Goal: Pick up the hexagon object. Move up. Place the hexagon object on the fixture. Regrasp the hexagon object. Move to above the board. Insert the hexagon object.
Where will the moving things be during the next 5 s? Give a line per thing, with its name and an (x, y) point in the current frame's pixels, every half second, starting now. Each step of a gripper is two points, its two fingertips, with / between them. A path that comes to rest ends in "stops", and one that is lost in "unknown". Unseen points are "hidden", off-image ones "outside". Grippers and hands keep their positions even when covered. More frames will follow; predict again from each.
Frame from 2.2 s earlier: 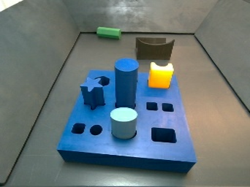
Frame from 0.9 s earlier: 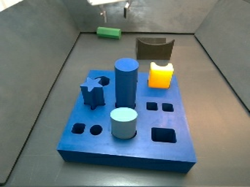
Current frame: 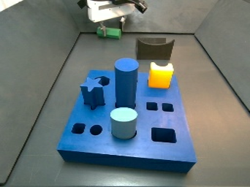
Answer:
green hexagonal peg: (109, 33) (109, 33) (109, 33) (110, 32) (110, 31) (110, 21) (110, 14) (109, 3) hidden hidden (130, 4)
gripper: (121, 31)/(106, 36) (119, 36)/(104, 40) (114, 37)/(108, 39) (114, 36)/(108, 38) (114, 35)/(108, 37) (114, 26)/(107, 28) (115, 18)/(108, 20) (114, 8)/(107, 10) outside outside/(113, 1) (136, 10)/(124, 11)

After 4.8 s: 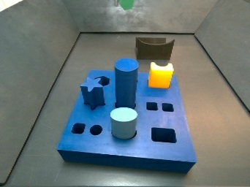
green hexagonal peg: (126, 1) (136, 9) (148, 4) (155, 0) (159, 0) (157, 5) (156, 25) (155, 40) stops
gripper: (131, 5)/(119, 6) (143, 14)/(130, 14) (154, 10)/(141, 11) (161, 5)/(149, 6) (166, 5)/(153, 6) (164, 13)/(152, 13) (162, 33)/(151, 33) (165, 47)/(146, 46) (170, 35)/(146, 34) (174, 17)/(148, 16) (180, 2)/outside

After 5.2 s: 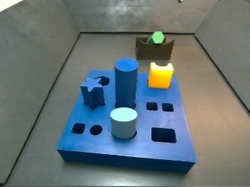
green hexagonal peg: (155, 40) (155, 40) (155, 40) (155, 40) (155, 40) (155, 40) (155, 40) (155, 40) (155, 40) (155, 40) (160, 24)
gripper: (179, 2)/outside (179, 2)/outside (177, 2)/outside outside outside outside (168, 15)/(143, 14) (165, 31)/(142, 32) (165, 41)/(143, 42) (160, 41)/(147, 42) (165, 25)/(155, 25)

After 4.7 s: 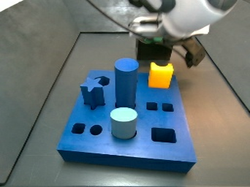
green hexagonal peg: (155, 38) (163, 15) (164, 1) hidden hidden hidden hidden hidden hidden (100, 41) (97, 52)
gripper: (160, 39)/(150, 39) (168, 17)/(157, 17) outside outside outside outside outside outside (111, 13)/(93, 9) (110, 40)/(94, 36) (110, 62)/(96, 58)

